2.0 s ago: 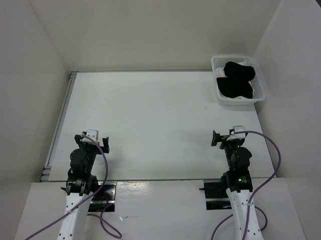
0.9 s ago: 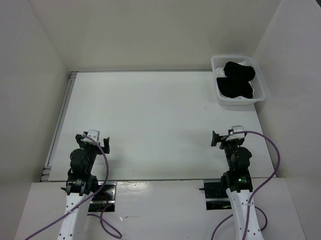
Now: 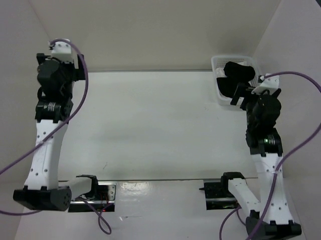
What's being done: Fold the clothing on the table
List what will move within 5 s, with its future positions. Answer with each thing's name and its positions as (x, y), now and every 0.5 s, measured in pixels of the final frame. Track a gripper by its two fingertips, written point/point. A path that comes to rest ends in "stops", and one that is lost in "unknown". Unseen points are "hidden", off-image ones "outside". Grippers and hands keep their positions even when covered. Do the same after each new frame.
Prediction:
black garment: (236, 80) (236, 80) (236, 80) (236, 80) (235, 80) (233, 76) (230, 68) (169, 94) (153, 108) (149, 112) (149, 112)
robot's left gripper: (54, 63)/(78, 63) (59, 93)/(78, 93) (64, 102)/(82, 100) (62, 109)/(81, 107) (60, 114)/(78, 111) (63, 114)/(80, 112) (64, 114)/(82, 111) (66, 115)/(83, 113) (72, 117)/(89, 116) (111, 121)/(121, 124) (117, 125)/(125, 126)
robot's right gripper: (239, 90)/(261, 93) (237, 87)/(257, 88) (228, 80)/(242, 81) (226, 79)/(240, 79) (229, 83)/(233, 83) (234, 78)/(234, 78) (240, 50)/(240, 50) (183, 66)/(195, 55) (173, 105)/(184, 97) (172, 116)/(181, 110) (177, 119)/(186, 111)

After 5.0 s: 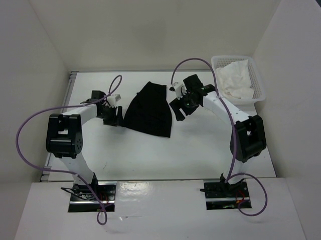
black garment: (149, 112) (150, 112) (150, 112) (149, 112) (149, 113) (150, 104) (148, 97) (148, 101) (150, 101) (152, 101) (153, 95)
robot's left gripper: (117, 125)/(125, 126) (124, 123)/(127, 123) (128, 126)/(128, 126) (128, 127)/(128, 127) (129, 128)/(129, 128) (129, 121)/(129, 121) (120, 82)/(120, 82) (116, 92)/(116, 92) (120, 89)/(120, 89) (121, 89)/(121, 89) (130, 74)/(130, 74)
robot's right gripper: (177, 120)/(186, 112) (178, 123)/(187, 115) (174, 128)/(183, 123) (170, 131)/(179, 128) (167, 134)/(171, 132) (172, 128)/(172, 128) (181, 81)/(181, 81) (182, 87)/(182, 87) (182, 86)/(182, 86) (183, 89)/(183, 89) (179, 81)/(179, 81)

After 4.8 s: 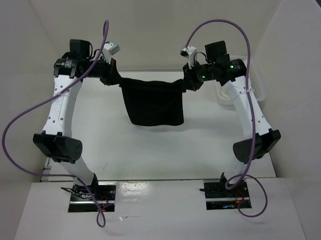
black garment: (153, 101) (154, 88) (156, 106) (161, 132) (162, 134) (162, 134) (162, 134) (161, 133) (158, 127) stops
robot's left gripper: (125, 81)/(125, 81) (129, 67)/(129, 67) (130, 118)/(130, 118) (123, 128)/(130, 135) (119, 118)/(130, 126) (119, 117)/(130, 124) (118, 118)/(129, 125) (117, 119)/(128, 126) (118, 118)/(130, 123) (123, 105)/(132, 105) (124, 100)/(132, 100)
robot's right gripper: (181, 87)/(181, 87) (179, 72)/(179, 72) (182, 118)/(182, 118) (175, 155)/(179, 145) (173, 138)/(181, 127) (179, 123)/(188, 117) (175, 126)/(184, 120) (171, 125)/(180, 119) (170, 119)/(179, 114) (181, 118)/(190, 111) (188, 119)/(198, 113)

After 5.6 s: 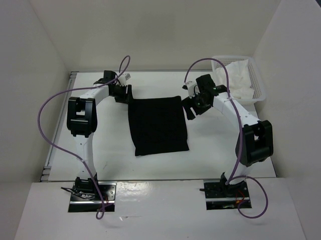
black garment: (158, 126) (158, 126) (158, 126) (159, 126) (159, 126) (159, 127) (159, 126) (160, 124) (160, 119) (160, 117) (156, 121)
robot's left gripper: (129, 103)/(135, 103) (133, 103)/(135, 103) (136, 106)/(136, 106) (140, 108)/(141, 108) (140, 108)/(140, 108) (140, 108)/(141, 108) (140, 108)/(141, 109) (137, 98)/(137, 98) (137, 86)/(138, 86) (136, 97)/(137, 97) (132, 98)/(132, 98)
robot's right gripper: (188, 118)/(198, 112) (186, 117)/(195, 111) (180, 109)/(189, 104) (180, 102)/(190, 98) (178, 99)/(186, 96) (174, 101)/(182, 98) (175, 100)/(178, 99) (179, 99)/(179, 99) (183, 92)/(183, 92) (184, 92)/(184, 92) (179, 109)/(179, 109)

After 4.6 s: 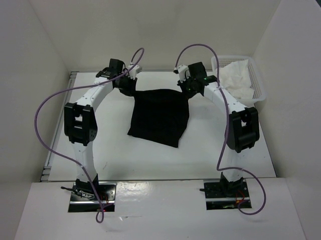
black garment: (160, 117) (157, 122) (158, 127) (157, 130) (157, 130) (156, 130) (156, 130) (155, 133) (153, 137) stops
robot's left gripper: (136, 95)/(136, 95) (131, 102)/(131, 102) (129, 108)/(130, 108) (123, 113)/(128, 116) (100, 109)/(109, 110) (79, 115)/(94, 115) stops
robot's right gripper: (183, 96)/(183, 96) (180, 110)/(180, 110) (177, 120)/(177, 120) (175, 138)/(176, 136) (167, 131)/(171, 124) (162, 125)/(168, 117) (158, 125)/(163, 117) (156, 139)/(159, 132) (152, 146)/(155, 140) (150, 148)/(150, 147) (150, 146)/(150, 146)

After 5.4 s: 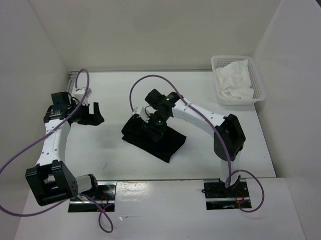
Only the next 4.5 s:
robot's left gripper: (90, 118)/(104, 120) (117, 120)/(127, 123) (124, 128)/(129, 130) (126, 133)/(128, 134) (125, 133)/(125, 133) (120, 130)/(120, 130) (111, 127)/(120, 130) (114, 118)/(124, 121) (128, 124)/(136, 129) (131, 130)/(140, 135)
robot's right gripper: (155, 140)/(156, 135) (178, 135)/(182, 131) (178, 135)/(182, 131) (177, 135)/(180, 130) (177, 135)/(180, 131) (176, 136)/(180, 132) (176, 137)/(180, 133) (174, 141)/(177, 137) (174, 145)/(177, 141) (174, 148)/(177, 145)

